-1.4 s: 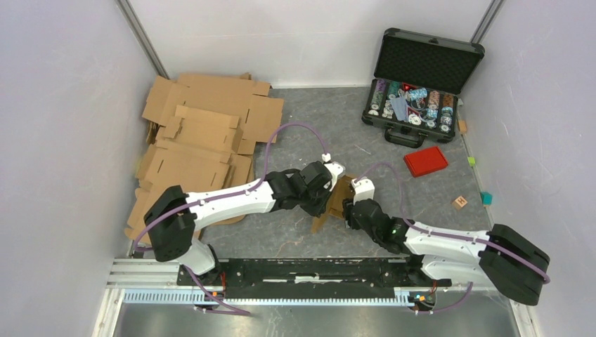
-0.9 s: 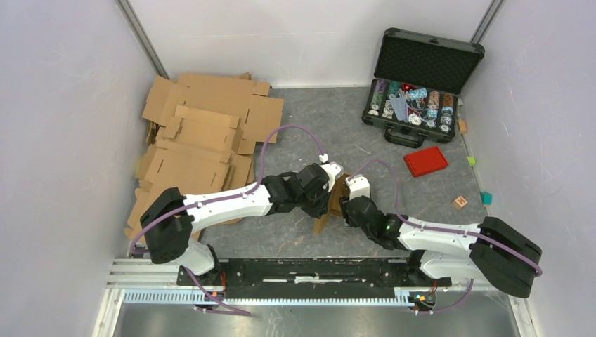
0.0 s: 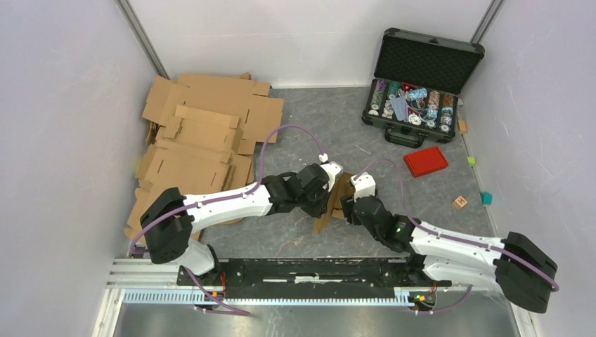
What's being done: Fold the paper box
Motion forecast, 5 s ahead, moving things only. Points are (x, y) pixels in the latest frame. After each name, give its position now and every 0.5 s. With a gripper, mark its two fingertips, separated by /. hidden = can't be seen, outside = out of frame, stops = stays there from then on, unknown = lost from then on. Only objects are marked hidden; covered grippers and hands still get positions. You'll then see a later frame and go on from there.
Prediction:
brown cardboard box: (337, 200) (337, 200) (337, 201) (336, 201) (335, 203) (333, 205) (332, 207) (331, 205) (328, 204) (326, 203) (323, 202)
robot's left gripper: (325, 210)/(325, 210) (325, 208)/(325, 208) (323, 209)/(323, 209) (324, 210)/(324, 210) (323, 210)/(323, 210) (320, 212)/(320, 212) (317, 215)/(317, 215) (317, 212)/(317, 213) (304, 194)/(318, 206) (283, 199)/(296, 203) (286, 230)/(296, 228)
robot's right gripper: (343, 207)/(360, 201) (342, 200)/(364, 193) (345, 204)/(365, 196) (341, 190)/(363, 179) (345, 190)/(362, 176) (346, 189)/(354, 180) (348, 185)/(355, 178) (351, 183)/(351, 183) stops

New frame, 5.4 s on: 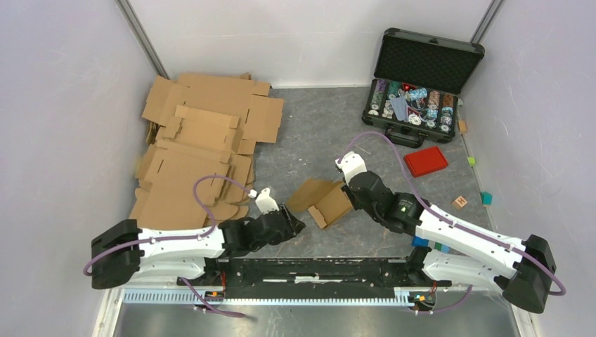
brown cardboard box: (322, 201) (322, 201) (322, 201) (322, 201) (321, 201) (320, 199) (319, 199) (315, 213) (314, 221) stops
robot's left gripper: (297, 226)/(303, 224) (304, 226)/(310, 222) (309, 224)/(313, 221) (312, 221)/(316, 218) (317, 219)/(319, 217) (318, 217)/(318, 217) (305, 212)/(305, 212) (286, 219)/(286, 219) stops
robot's right gripper: (351, 188)/(351, 188) (351, 188)/(351, 188) (350, 188)/(350, 188) (350, 188)/(350, 188) (350, 189)/(350, 189) (349, 190)/(350, 190) (343, 203)/(361, 192) (343, 206)/(364, 194) (338, 214)/(359, 199) (333, 226)/(349, 211) (330, 224)/(343, 209)

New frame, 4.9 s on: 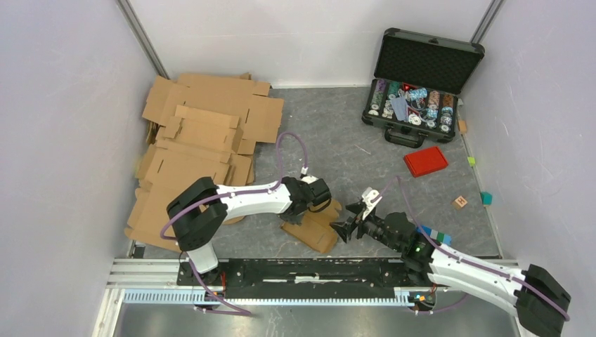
robot's right gripper: (330, 224)/(344, 208) (328, 220)/(331, 215) (327, 220)/(331, 215) (327, 220)/(331, 214) (327, 221)/(331, 214) (328, 226)/(337, 213) (336, 223)/(338, 220) (337, 227)/(337, 227) (332, 226)/(332, 226) (330, 227)/(330, 227) (335, 217)/(335, 217)

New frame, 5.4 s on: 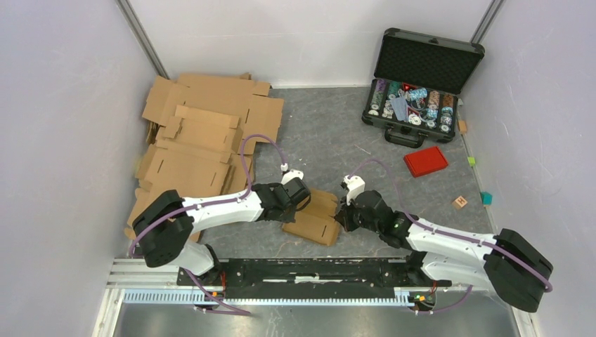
robot's right gripper: (335, 217)/(335, 217) (329, 221)/(329, 221) (330, 223)/(330, 223) (337, 213)/(337, 213) (339, 217)/(339, 217) (335, 218)/(335, 218) (330, 214)/(330, 214) (327, 211)/(327, 211) (323, 211)/(325, 209) (328, 242)/(328, 242) (330, 247)/(330, 247)

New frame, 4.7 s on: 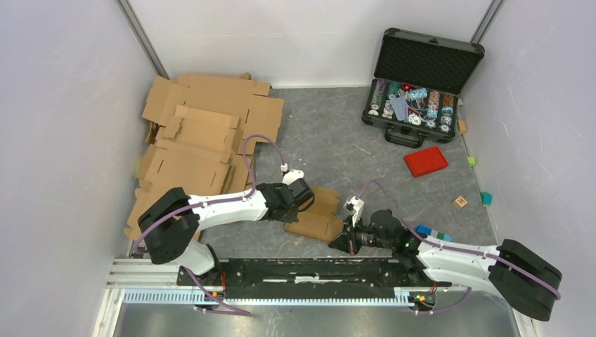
robot's right gripper: (328, 245)/(328, 245) (329, 242)/(329, 242) (326, 238)/(326, 238) (322, 234)/(322, 234) (332, 225)/(337, 222) (338, 228)/(341, 227) (333, 226)/(334, 225) (330, 227)/(331, 227) (323, 227)/(327, 225) stops

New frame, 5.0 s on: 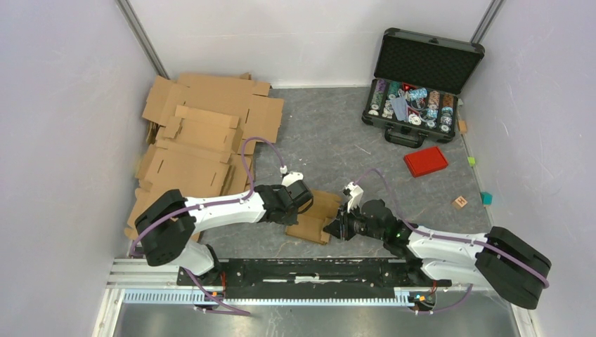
robot's right gripper: (323, 229)/(324, 228) (319, 224)/(321, 223) (326, 225)/(326, 225) (329, 222)/(329, 222) (334, 219)/(334, 219) (334, 222)/(334, 222) (334, 226)/(334, 226) (339, 225)/(339, 225) (334, 224)/(334, 224) (332, 221)/(332, 221) (337, 225)/(348, 219)

